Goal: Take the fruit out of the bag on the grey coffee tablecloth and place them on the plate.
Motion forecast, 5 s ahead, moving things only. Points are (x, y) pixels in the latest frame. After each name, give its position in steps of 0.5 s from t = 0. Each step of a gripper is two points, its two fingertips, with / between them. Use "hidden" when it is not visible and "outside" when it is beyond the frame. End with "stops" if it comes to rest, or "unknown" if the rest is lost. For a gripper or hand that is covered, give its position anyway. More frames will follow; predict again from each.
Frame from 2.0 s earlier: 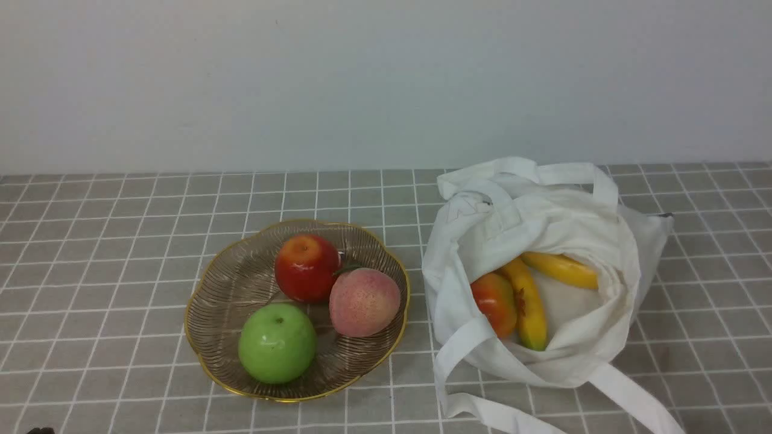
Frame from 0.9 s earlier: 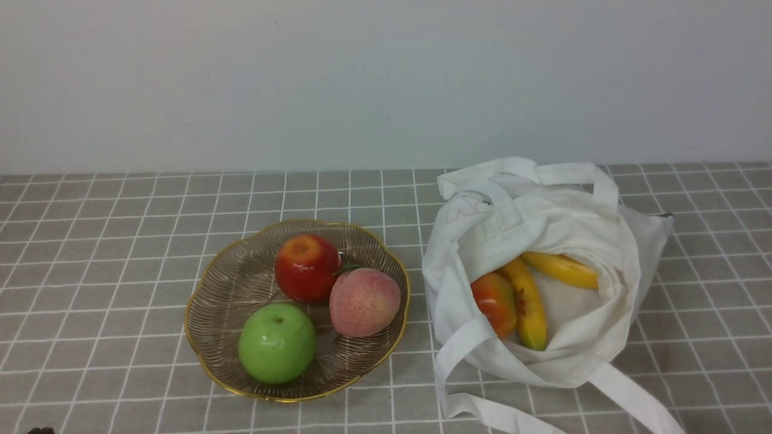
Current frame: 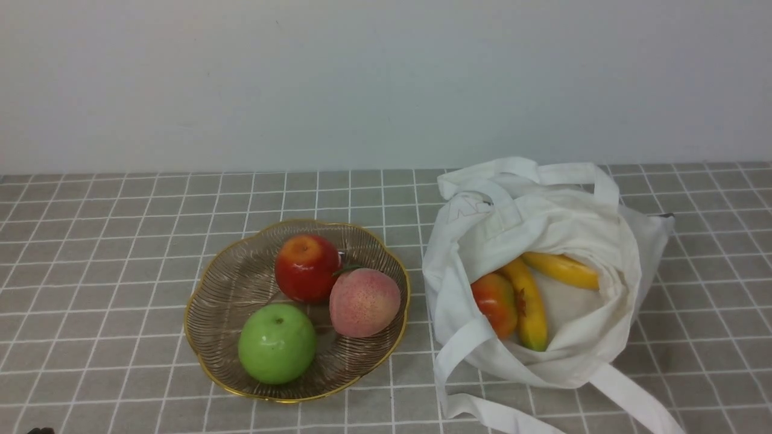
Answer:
yellow banana with green tip: (522, 293) (522, 293) (522, 293) (522, 293) (520, 294) (532, 293) (548, 291) (562, 265) (572, 282) (602, 273) (627, 281)
white cloth tote bag: (542, 277) (542, 277) (542, 277) (542, 277) (539, 277) (546, 288) (556, 302) (559, 298) (561, 301) (571, 301) (567, 304)
red-orange mango: (491, 306) (491, 306) (491, 306) (491, 306) (481, 308) (502, 326) (530, 348) (538, 348) (545, 355) (570, 368) (599, 383)
yellow banana: (555, 268) (555, 268) (555, 268) hidden hidden hidden hidden (554, 282) (551, 286) (567, 289) (555, 294)
robot's right gripper: outside (760, 274)/(760, 274) (557, 280)/(557, 280) (536, 299)/(553, 293) (517, 323)/(556, 310) (541, 335)/(565, 328) (567, 339)/(594, 332) (586, 284)/(614, 274) (591, 325)/(618, 315) (626, 324)/(655, 314) (665, 325)/(697, 314)

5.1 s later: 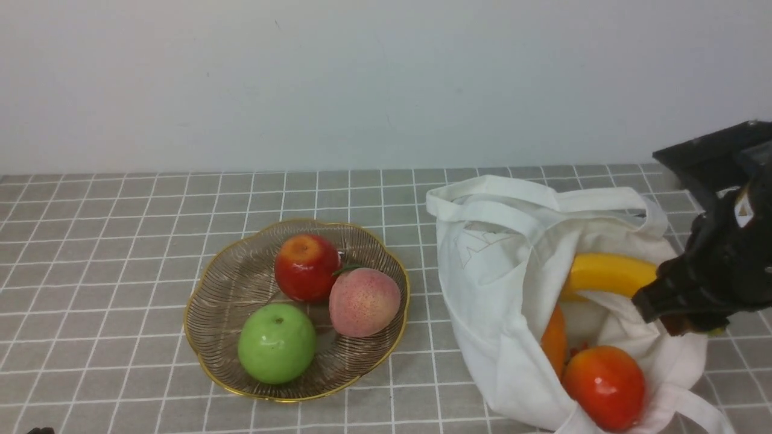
yellow banana with green tip: (632, 282) (665, 254) (648, 213) (505, 211) (418, 217) (331, 223) (319, 252) (316, 263) stops
red apple: (306, 268) (306, 268) (306, 268) (306, 268) (306, 268) (306, 268) (302, 278) (298, 286) stops
pink peach: (364, 303) (364, 303) (364, 303) (364, 303) (364, 303) (364, 303) (358, 315) (352, 323) stops
robot's right gripper: (672, 323)/(704, 311) (707, 308)/(742, 302) (763, 275)/outside (530, 265)/(558, 257) (394, 248)/(417, 232) (362, 247)/(382, 233) (352, 268)/(392, 238) (503, 130)/(534, 106) outside outside outside

